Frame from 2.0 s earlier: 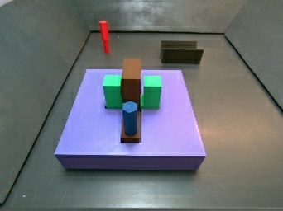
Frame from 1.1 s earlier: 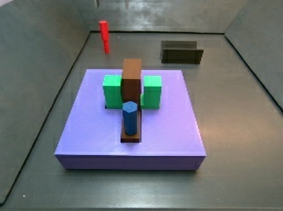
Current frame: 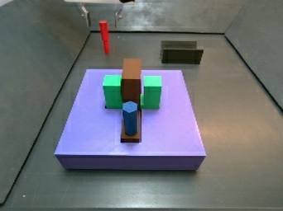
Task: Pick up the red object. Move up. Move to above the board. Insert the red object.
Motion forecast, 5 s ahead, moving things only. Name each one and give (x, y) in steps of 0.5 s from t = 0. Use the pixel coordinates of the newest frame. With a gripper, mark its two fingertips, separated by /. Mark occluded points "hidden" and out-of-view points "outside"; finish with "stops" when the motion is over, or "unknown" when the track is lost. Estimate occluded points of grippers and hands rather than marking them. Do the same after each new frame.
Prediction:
red cylindrical peg: (105, 37) (105, 37) (102, 35) (101, 36) (99, 34) (100, 22) (99, 13) hidden hidden hidden (137, 1)
gripper: (116, 27)/(89, 26) (115, 34)/(89, 33) (107, 33)/(95, 32) (106, 33)/(94, 33) (104, 31)/(92, 31) (106, 22)/(93, 22) (104, 13)/(91, 13) outside outside outside outside

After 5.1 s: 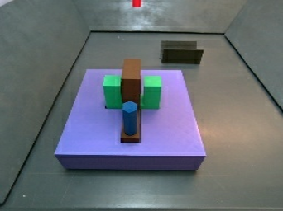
red cylindrical peg: (137, 1) (148, 19) (142, 31) (140, 44) (137, 50) (134, 52) (134, 55) (134, 57) (134, 59) (133, 64) (133, 66)
gripper: outside (157, 9)/(136, 9) (155, 28)/(135, 28) (149, 39)/(130, 39) (148, 46)/(130, 46) (141, 50)/(122, 50) (142, 50)/(124, 50) (140, 50)/(122, 50) (141, 54)/(124, 54) (140, 61)/(123, 61) (141, 62)/(124, 61)

